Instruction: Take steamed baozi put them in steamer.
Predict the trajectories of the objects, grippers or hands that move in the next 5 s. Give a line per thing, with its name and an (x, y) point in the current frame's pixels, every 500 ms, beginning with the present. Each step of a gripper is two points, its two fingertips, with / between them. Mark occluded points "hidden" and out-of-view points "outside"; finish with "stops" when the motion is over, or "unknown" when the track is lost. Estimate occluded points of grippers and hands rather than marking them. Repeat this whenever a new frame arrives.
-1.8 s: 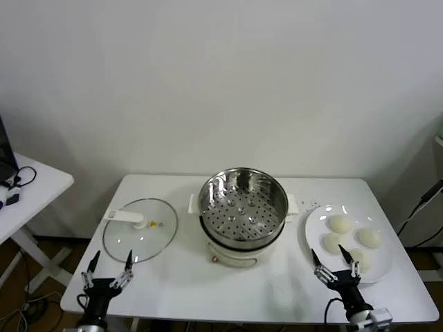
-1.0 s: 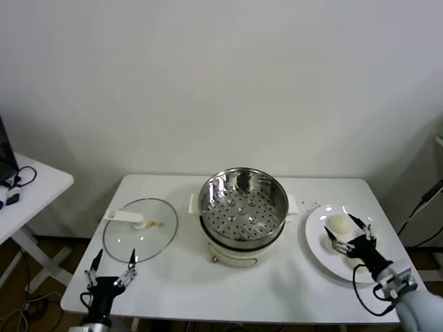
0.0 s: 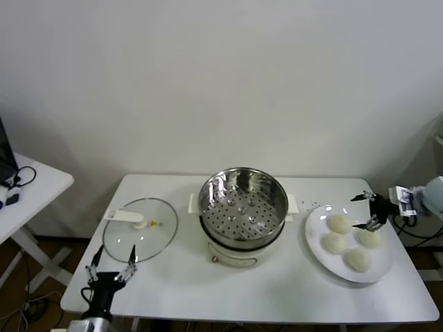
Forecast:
white steamed baozi: (339, 223) (339, 223) (339, 223) (339, 223) (338, 223) (335, 202) (326, 176) (283, 163) (249, 177) (243, 190) (242, 192)
robot's left gripper: (101, 248)/(132, 247) (99, 246)/(129, 244) (96, 247)/(127, 245) (96, 250)/(127, 247) (96, 251)/(127, 249) (96, 253)/(127, 250) (96, 254)/(127, 251) (98, 255)/(129, 253) (95, 257)/(126, 255) (95, 260)/(126, 257) (94, 262)/(126, 259)
robot's right gripper: (350, 202)/(352, 227) (345, 204)/(353, 228) (338, 210)/(347, 232) (335, 214)/(345, 235) (335, 216)/(343, 234) (334, 208)/(342, 225) (314, 166)/(328, 182) (267, 158)/(287, 169) (233, 178)/(254, 183) (232, 190)/(253, 194) (230, 192)/(254, 197)

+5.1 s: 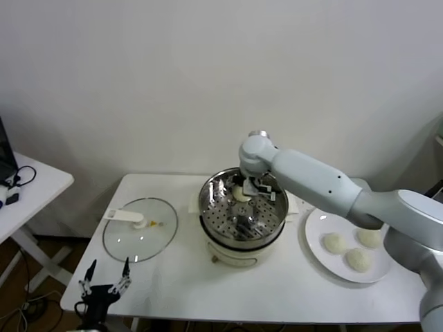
white steamed baozi: (335, 243) (335, 243) (335, 243) (335, 243) (335, 243) (335, 243) (335, 242) (334, 236) (321, 194) (279, 176) (245, 177)
robot's left gripper: (94, 262)/(126, 259) (97, 259)/(128, 256) (103, 255)/(133, 253) (104, 255)/(134, 253) (104, 256)/(135, 254) (104, 256)/(134, 255) (104, 257)/(134, 255) (103, 257)/(133, 255) (103, 256)/(133, 254) (99, 258)/(130, 256) (95, 263)/(126, 260)
robot's right gripper: (230, 191)/(254, 196) (244, 181)/(269, 188) (294, 171)/(314, 192) (327, 201)/(338, 226) (334, 224)/(343, 249) (332, 230)/(340, 254) (329, 234)/(336, 255) (329, 230)/(334, 249) (319, 186)/(322, 204) (276, 157)/(279, 175) (233, 177)/(236, 195)

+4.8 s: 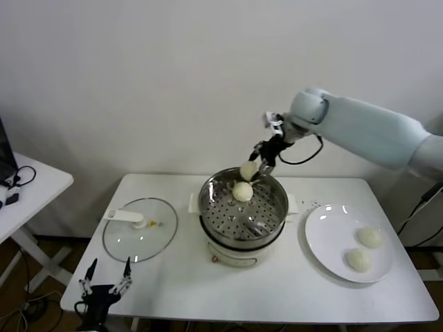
white steamed baozi: (250, 170) (239, 188) (227, 205) (224, 210) stops
white steamed baozi: (359, 259) (359, 259) (359, 259) (359, 259) (359, 259) (359, 259) (359, 259) (359, 259) (358, 259) (358, 259) (354, 243)
robot's left gripper: (95, 260)/(127, 258) (95, 264)/(126, 262) (95, 265)/(127, 263) (96, 266)/(127, 264) (97, 265)/(129, 263) (97, 264)/(128, 261) (97, 266)/(128, 263) stops
robot's right gripper: (247, 166)/(250, 183) (224, 193)/(228, 210) (222, 203)/(226, 220) (220, 201)/(225, 223) (242, 189)/(251, 212) (304, 187)/(318, 212) (345, 218)/(361, 244) (361, 240)/(376, 266) (352, 247)/(367, 273) (350, 249)/(363, 273) (349, 249)/(361, 270)

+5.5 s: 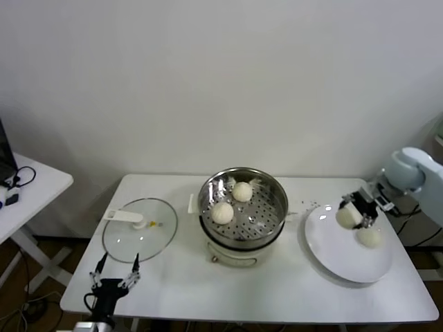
white steamed baozi: (348, 217) (314, 216) (281, 216) (247, 215) (246, 223) stops
robot's left gripper: (104, 257)/(135, 256) (110, 250)/(140, 251) (109, 251)/(139, 252) (109, 253)/(139, 254) (109, 257)/(138, 258) (108, 258)/(137, 259) (109, 259)/(138, 260) (111, 259)/(140, 260) (117, 254)/(146, 255) stops
robot's right gripper: (339, 213)/(352, 233) (294, 171)/(312, 188) (245, 194)/(268, 202) (235, 217)/(259, 217) (234, 230)/(257, 226) (234, 235)/(260, 229) (233, 228)/(260, 222) (241, 209)/(270, 210) (296, 188)/(318, 210) (346, 209)/(358, 236) (370, 222)/(379, 248)

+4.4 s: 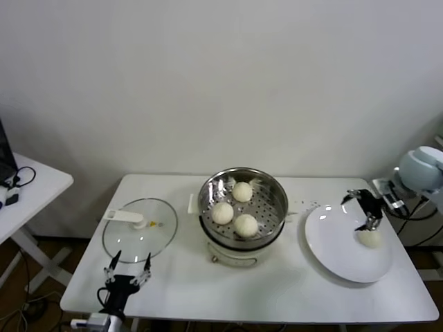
white steamed baozi: (370, 237) (370, 237) (370, 237) (368, 233) (367, 228) (351, 210) (312, 180) (273, 182) (264, 196) (265, 201) (265, 204)
robot's right gripper: (338, 203)/(351, 229) (368, 221)/(378, 247) (367, 222)/(376, 246) (363, 226)/(372, 249) (365, 229)/(372, 247) (354, 210)/(358, 227) (313, 172)/(315, 189) (270, 175)/(273, 192) (261, 191)/(265, 207) (262, 195)/(266, 211) (262, 198)/(267, 215)

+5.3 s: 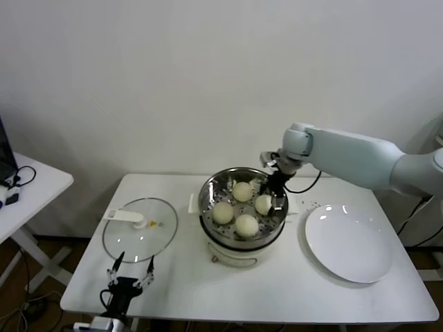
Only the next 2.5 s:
robot's left gripper: (122, 254)/(151, 256) (125, 253)/(153, 256) (125, 250)/(154, 253) (133, 245)/(161, 248) (132, 243)/(161, 245) (126, 241)/(156, 243)
robot's right gripper: (260, 196)/(267, 218) (260, 186)/(268, 208) (279, 174)/(283, 199) (296, 173)/(292, 199) (300, 166)/(283, 189) (344, 206)/(317, 215)

